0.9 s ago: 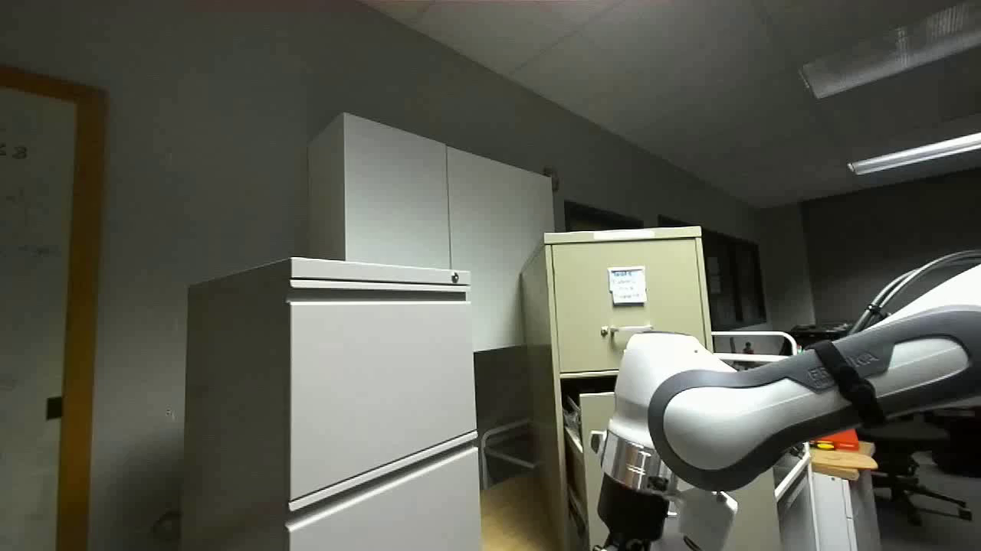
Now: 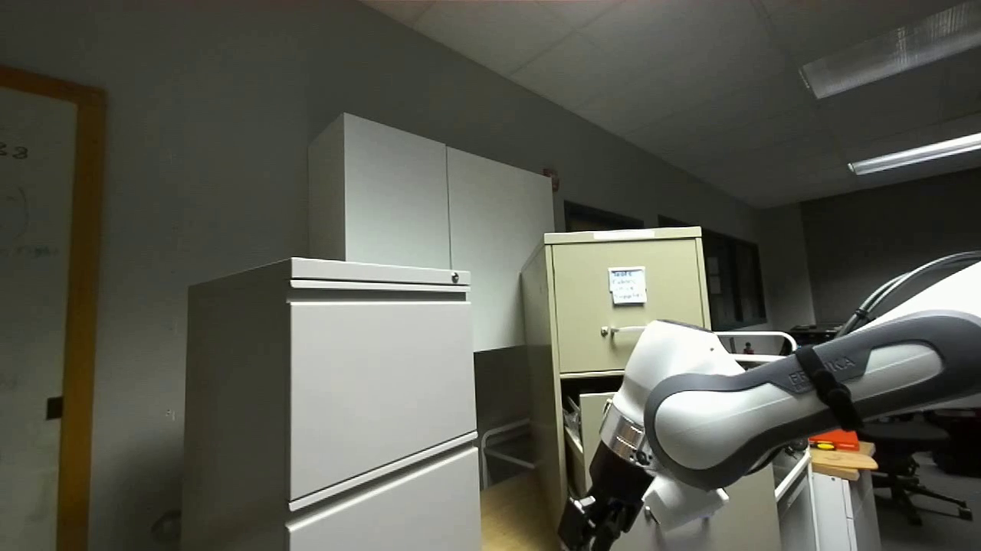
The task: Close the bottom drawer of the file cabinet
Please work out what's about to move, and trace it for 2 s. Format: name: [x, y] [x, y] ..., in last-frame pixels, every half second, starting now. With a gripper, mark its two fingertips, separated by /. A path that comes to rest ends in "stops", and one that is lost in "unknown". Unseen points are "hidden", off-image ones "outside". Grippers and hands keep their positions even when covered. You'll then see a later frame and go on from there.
beige file cabinet drawer: [671, 478] [671, 477] [670, 476] [661, 472] [650, 461]
robot gripper: [559, 549]/[573, 549] [584, 491]/[595, 498] [612, 471]/[619, 478] [594, 456]/[604, 460] [582, 445]/[592, 448]

